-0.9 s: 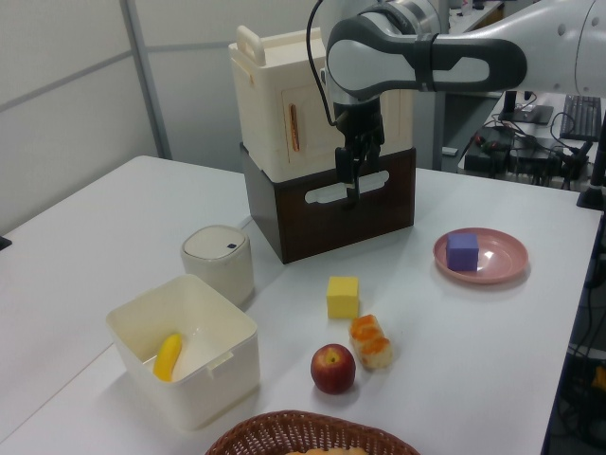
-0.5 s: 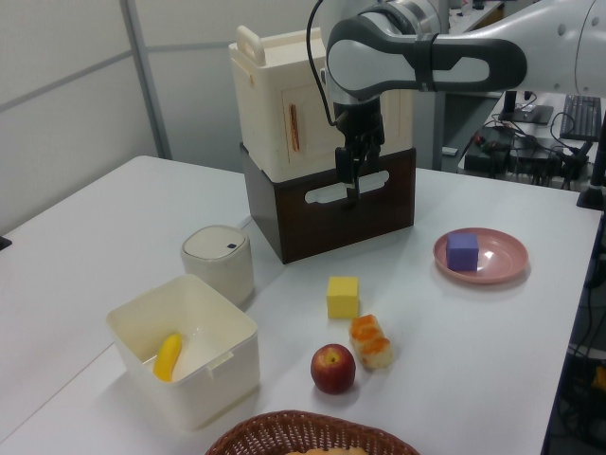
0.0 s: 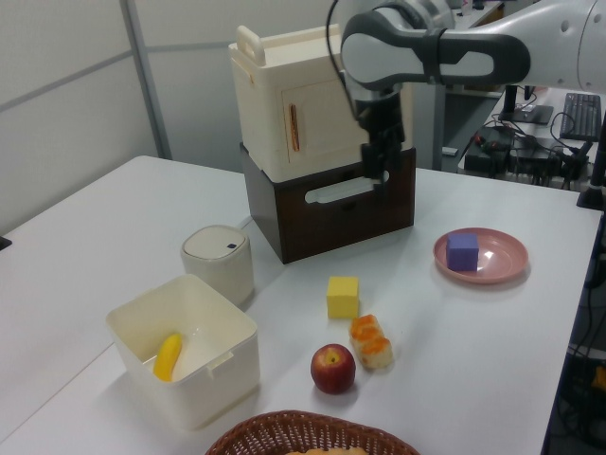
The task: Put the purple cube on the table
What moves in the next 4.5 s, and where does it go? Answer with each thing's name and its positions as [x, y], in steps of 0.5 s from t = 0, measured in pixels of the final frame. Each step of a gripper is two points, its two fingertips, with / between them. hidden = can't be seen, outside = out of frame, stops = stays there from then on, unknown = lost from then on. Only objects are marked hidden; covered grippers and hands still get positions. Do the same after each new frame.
purple cube: [462, 252] [462, 252] [462, 252] [462, 252] [462, 252] [462, 251] [456, 231] [418, 238] [392, 261] [394, 261]
gripper: [398, 170]/[383, 193] [441, 172]/[431, 191] [467, 188]/[465, 206] [472, 214]/[471, 231] [465, 232]/[465, 250] [466, 240]/[466, 251] [462, 218]/[462, 229] [424, 226]/[422, 239] [397, 222]/[391, 246] [370, 193]/[358, 220]

